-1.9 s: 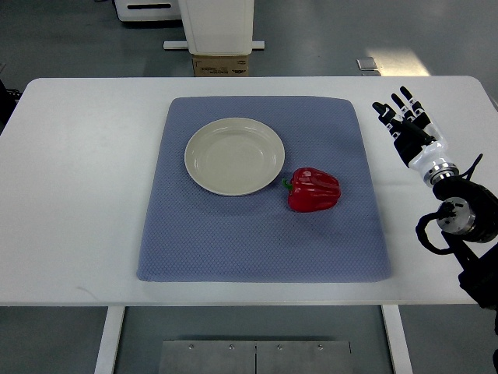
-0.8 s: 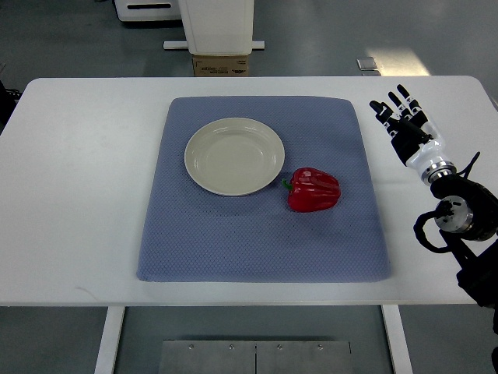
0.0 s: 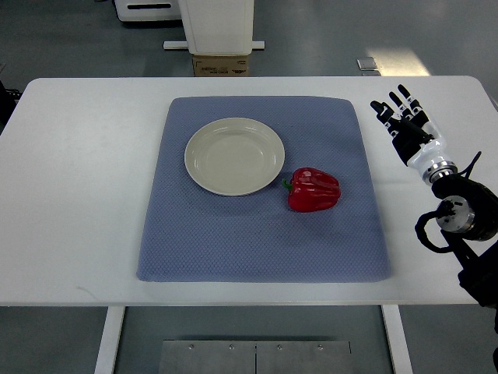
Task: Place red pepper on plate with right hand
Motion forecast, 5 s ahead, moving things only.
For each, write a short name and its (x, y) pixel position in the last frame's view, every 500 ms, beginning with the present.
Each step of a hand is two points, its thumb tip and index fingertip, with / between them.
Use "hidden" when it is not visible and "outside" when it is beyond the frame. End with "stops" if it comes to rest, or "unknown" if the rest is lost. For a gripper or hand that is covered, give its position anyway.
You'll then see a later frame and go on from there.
right robot hand: (372, 103)/(400, 86) (371, 103)/(399, 86) (369, 106)/(396, 89) (367, 106)/(393, 89) (357, 114)/(384, 88) (343, 131)/(366, 84) (326, 156)/(335, 90) (315, 178)/(311, 109) (312, 194)/(299, 126) (316, 211)/(295, 145) (317, 209)/(296, 165)

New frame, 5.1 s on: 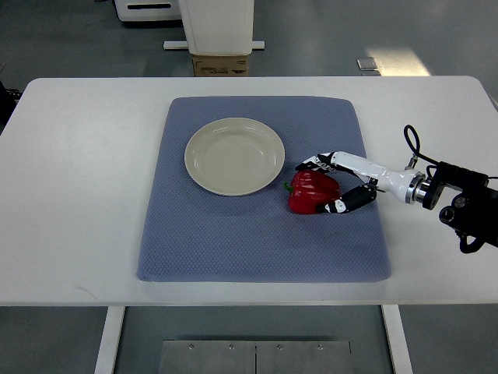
red bell pepper: (313, 192) (313, 179) (301, 143) (262, 141) (230, 149) (230, 153) (235, 156) (240, 158) stops
right robot hand: (317, 208)/(296, 168) (315, 195)/(298, 156) (300, 158)/(287, 118) (262, 155)/(248, 115) (230, 164)/(216, 125) (229, 166)/(219, 129) (233, 168)/(225, 132) (236, 178)/(231, 114) (254, 144)/(264, 83) (305, 115)/(334, 69) (342, 100)/(375, 70)

